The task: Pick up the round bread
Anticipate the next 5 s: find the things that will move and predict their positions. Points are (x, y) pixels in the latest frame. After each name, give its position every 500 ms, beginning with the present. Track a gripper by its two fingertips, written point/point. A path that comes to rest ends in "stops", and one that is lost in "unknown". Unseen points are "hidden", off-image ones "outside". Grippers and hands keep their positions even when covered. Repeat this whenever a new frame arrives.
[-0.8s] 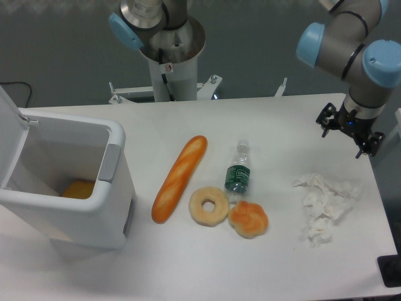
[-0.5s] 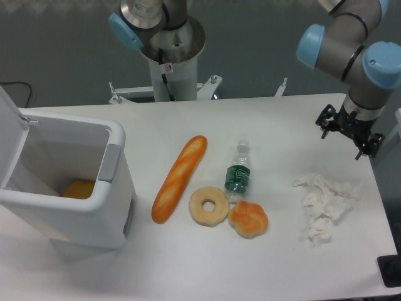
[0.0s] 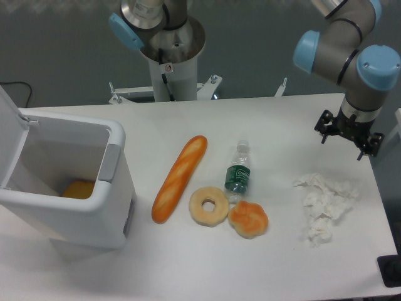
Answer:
round orange bread roll: (249, 219) (249, 219) (249, 219) (249, 219) (249, 219) (249, 219) (249, 219) (249, 220) (252, 220) (265, 202) (278, 185)
gripper: (358, 157)/(325, 142) (348, 163)/(313, 154) (333, 183)/(298, 178) (307, 209)/(272, 206) (288, 217)/(254, 215) (277, 220)/(245, 218) (270, 221)/(248, 219) (265, 222)/(251, 220) (260, 220)/(260, 220) (271, 211)/(271, 211) (291, 177)/(291, 177)

